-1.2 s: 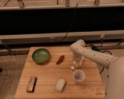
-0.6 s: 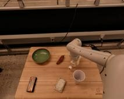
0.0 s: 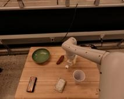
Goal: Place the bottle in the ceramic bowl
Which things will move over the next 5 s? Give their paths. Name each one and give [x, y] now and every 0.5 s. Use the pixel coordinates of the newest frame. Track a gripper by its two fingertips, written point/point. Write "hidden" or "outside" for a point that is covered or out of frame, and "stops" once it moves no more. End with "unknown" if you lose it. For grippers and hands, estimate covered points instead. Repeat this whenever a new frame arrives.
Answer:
clear plastic bottle with white cap: [72, 60] [69, 60] [67, 58] [64, 57] [61, 56] [58, 54] [56, 52] [53, 51] [51, 50] [50, 49] [48, 49]
robot's right gripper: [70, 63]/[70, 63] [68, 63]/[68, 62] [65, 62]/[64, 61] [62, 60]/[61, 60] [61, 59]/[60, 58] [58, 57]/[57, 57] [56, 56]/[55, 56] [54, 55]/[53, 54] [52, 53]/[51, 53] [49, 53]/[48, 52] [48, 53]/[46, 52]

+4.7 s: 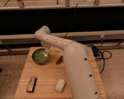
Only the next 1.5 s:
clear plastic bottle with white cap: [49, 49] [47, 49] [47, 49] [42, 54]
robot's right gripper: [49, 52]/[48, 52] [50, 53]/[45, 52] [52, 54]/[42, 51] [52, 54]/[41, 51]

